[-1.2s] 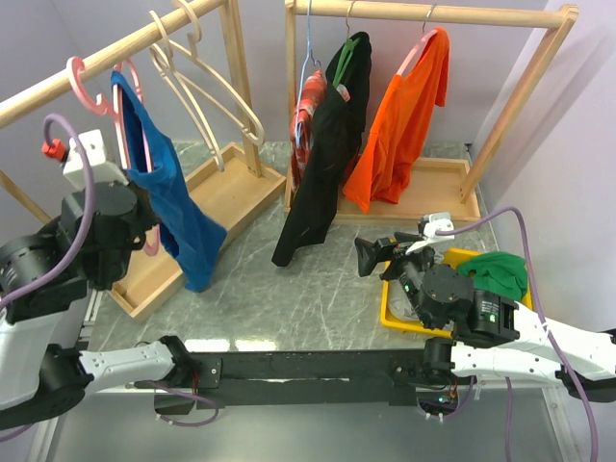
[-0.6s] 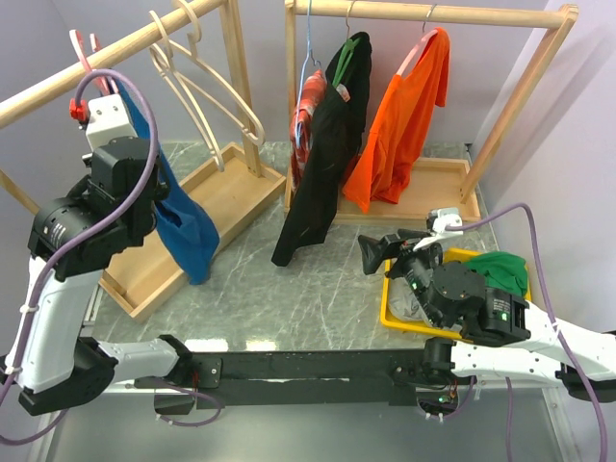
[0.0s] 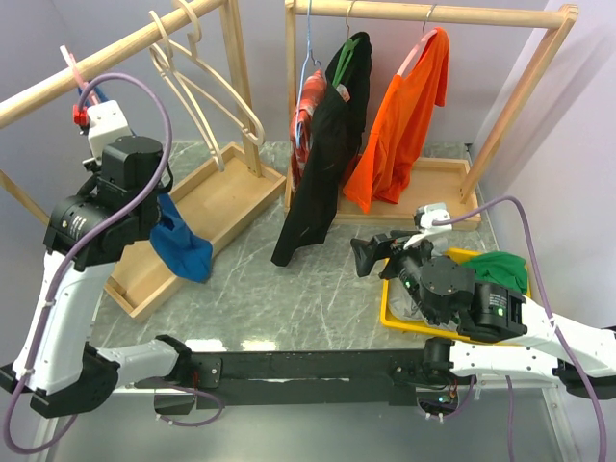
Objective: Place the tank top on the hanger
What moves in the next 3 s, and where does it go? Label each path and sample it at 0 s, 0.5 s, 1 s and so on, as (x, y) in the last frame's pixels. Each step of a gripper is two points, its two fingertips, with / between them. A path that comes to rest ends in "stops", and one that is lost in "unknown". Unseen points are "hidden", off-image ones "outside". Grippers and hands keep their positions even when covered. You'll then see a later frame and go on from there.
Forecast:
pink plastic hanger: (112, 145) (94, 150) (100, 151) (104, 152) stops
robot's left gripper: (124, 174)/(126, 173) (107, 177)/(109, 176) (112, 182)/(115, 181) (85, 183)/(126, 165) (95, 165)/(142, 149) (135, 163)/(177, 155) (234, 192)/(273, 201)
robot's right gripper: (351, 239)/(388, 231) (347, 243)/(383, 234) (347, 243)/(383, 234) (346, 244)/(382, 235) (348, 243)/(384, 235) (355, 243)/(390, 237) (366, 243)/(401, 241)

